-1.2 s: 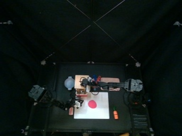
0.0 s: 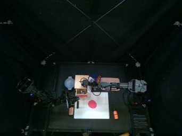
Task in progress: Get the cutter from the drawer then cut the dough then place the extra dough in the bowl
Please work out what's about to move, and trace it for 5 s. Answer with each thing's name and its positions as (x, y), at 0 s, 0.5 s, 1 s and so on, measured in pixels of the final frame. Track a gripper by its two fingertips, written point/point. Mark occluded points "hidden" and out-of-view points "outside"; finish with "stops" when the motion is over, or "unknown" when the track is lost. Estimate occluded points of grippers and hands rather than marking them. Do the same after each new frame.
left gripper: (79, 98)/(80, 99) (74, 89)/(74, 90) (72, 85)/(73, 87) stops
right gripper: (83, 85)/(83, 84) (83, 91)/(83, 88) (82, 91)/(82, 87) (81, 92)/(81, 88) (81, 92)/(81, 89) (81, 93)/(81, 89) (82, 93)/(82, 90) (82, 93)/(82, 90) (82, 92)/(82, 91) (81, 92)/(81, 91) (81, 91)/(81, 90)

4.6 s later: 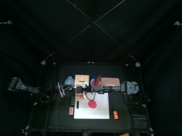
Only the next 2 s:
right gripper: (81, 92)/(81, 91) (80, 91)/(80, 90) (83, 90)/(83, 89) (86, 89)/(86, 88) (98, 98)/(98, 96)

